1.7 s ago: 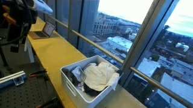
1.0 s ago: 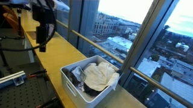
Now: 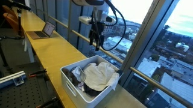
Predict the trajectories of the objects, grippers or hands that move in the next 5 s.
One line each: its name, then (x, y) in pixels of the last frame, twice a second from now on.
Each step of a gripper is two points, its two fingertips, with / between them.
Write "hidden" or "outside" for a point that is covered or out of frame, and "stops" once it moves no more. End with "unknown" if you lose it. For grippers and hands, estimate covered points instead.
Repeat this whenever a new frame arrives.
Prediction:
white plastic bin: (91, 83) (91, 83) (91, 83) (90, 83) (84, 82) (82, 82) stops
large white cloth: (100, 76) (100, 76) (100, 77) (99, 77) (93, 75) (91, 60) (86, 36) (76, 19) (64, 23) (62, 44) (60, 54)
black garment: (98, 84) (98, 84) (98, 84) (97, 84) (92, 82) (90, 68) (86, 45) (76, 29) (64, 31) (62, 51) (63, 57)
lilac patterned cloth: (84, 85) (84, 85) (84, 85) (83, 86) (78, 84) (82, 76) (81, 57) (71, 39) (58, 39) hidden hidden
small white cloth: (78, 74) (78, 74) (78, 74) (77, 74) (71, 73) (70, 72) (71, 72) stops
brown plush toy: (71, 77) (71, 77) (71, 77) (70, 77) (64, 77) (64, 78) stops
gripper: (97, 51)/(91, 45) (105, 64)/(99, 58) (103, 77)/(98, 70) (96, 82)/(93, 77) (87, 75)/(87, 73) (88, 58)/(88, 57) (86, 30)/(85, 30) (72, 8)/(70, 8) (60, 15)/(59, 15) (63, 27)/(61, 26) (71, 28)/(66, 27)

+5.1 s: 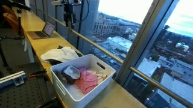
bright pink cloth: (87, 81) (87, 81) (86, 81) (86, 81) (86, 80) (85, 79) (85, 63) (84, 46) (69, 36) (53, 27) (52, 33)
pale pink cloth: (95, 80) (95, 80) (95, 80) (95, 80) (94, 79) (94, 79) (89, 71) (84, 62) (71, 53) (58, 44) (58, 45)
cream garment: (97, 77) (97, 77) (97, 77) (97, 77) (97, 77) (98, 77) (96, 78) (94, 78) stops
brown plush toy: (65, 78) (65, 78) (65, 78) (65, 78) (66, 78) (66, 78) (68, 79) (69, 79) (70, 80) stops
gripper: (73, 28)/(68, 27) (91, 45)/(85, 41) (95, 70)/(90, 63) (89, 81)/(85, 74) (88, 82)/(84, 77) (87, 79)/(86, 77) (90, 67)/(90, 67) (86, 43)/(86, 43) (69, 23)/(69, 23) (50, 17)/(50, 17) (58, 24)/(58, 24)

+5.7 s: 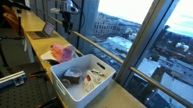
cream garment: (94, 79) (94, 79) (94, 79) (94, 80) (93, 80) (89, 75) (89, 62) (82, 39) (68, 31) (65, 33) (73, 56)
gripper: (69, 34)/(67, 33) (87, 51)/(82, 47) (97, 71)/(92, 64) (95, 79)/(91, 73) (93, 86)/(89, 80) (87, 80)/(86, 77) (87, 63)/(87, 63) (83, 39)/(83, 39) (65, 28)/(65, 28) (67, 30)/(64, 29) (77, 35)/(72, 33)

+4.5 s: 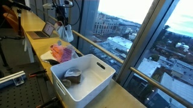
cream garment: (64, 32) (73, 56) (71, 57) stops
small white cloth: (73, 73) (73, 73) (73, 73) (73, 73) (73, 73) (73, 73) (75, 72) (77, 72) (80, 58) (79, 38) (63, 33)
brown plush toy: (71, 80) (71, 80) (71, 80) (71, 80) (71, 80) (70, 80) (71, 80) (72, 79) (76, 66) (79, 46) (63, 39)
gripper: (66, 30)/(63, 29) (77, 34)/(72, 32) (86, 49)/(81, 46) (86, 69)/(82, 63) (80, 76)/(77, 69) (79, 80)/(75, 72) (79, 82)/(76, 76) (81, 81)/(79, 78) (89, 68)/(89, 67) (88, 41)/(87, 41) (68, 32)/(67, 31)

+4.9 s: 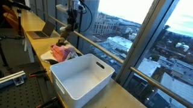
small white cloth: (64, 29) (60, 43) (60, 44) (60, 44) (60, 44) (60, 44) (60, 44) (60, 44) (60, 45) (60, 46) (61, 46)
brown plush toy: (65, 36) (58, 48) (58, 48) (58, 48) (58, 48) (58, 48) (58, 48) (58, 48) (57, 49) stops
gripper: (73, 32)/(72, 31) (65, 36)/(61, 34) (68, 39)/(63, 36) (66, 40)/(62, 37) (67, 40)/(62, 37) (76, 39)/(70, 35) (66, 36)/(60, 33) (71, 43)/(65, 40) (69, 45)/(63, 43) (69, 48)/(63, 46) (67, 51)/(63, 50)

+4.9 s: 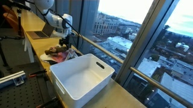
small white cloth: (60, 47) (65, 44) (70, 42) (77, 39) (89, 34) (96, 40) (96, 59) (96, 76) stops
brown plush toy: (56, 50) (61, 49) (66, 47) (73, 45) (84, 39) (89, 44) (87, 62) (85, 79) stops
gripper: (68, 51)/(62, 49) (67, 51)/(65, 51) (70, 49)/(69, 49) (83, 37)/(82, 37) (98, 26)/(97, 26) (99, 37)/(98, 37) (99, 43)/(96, 42) (92, 34)/(86, 33) (72, 33)/(66, 31) (70, 44)/(65, 42) (69, 51)/(64, 49)

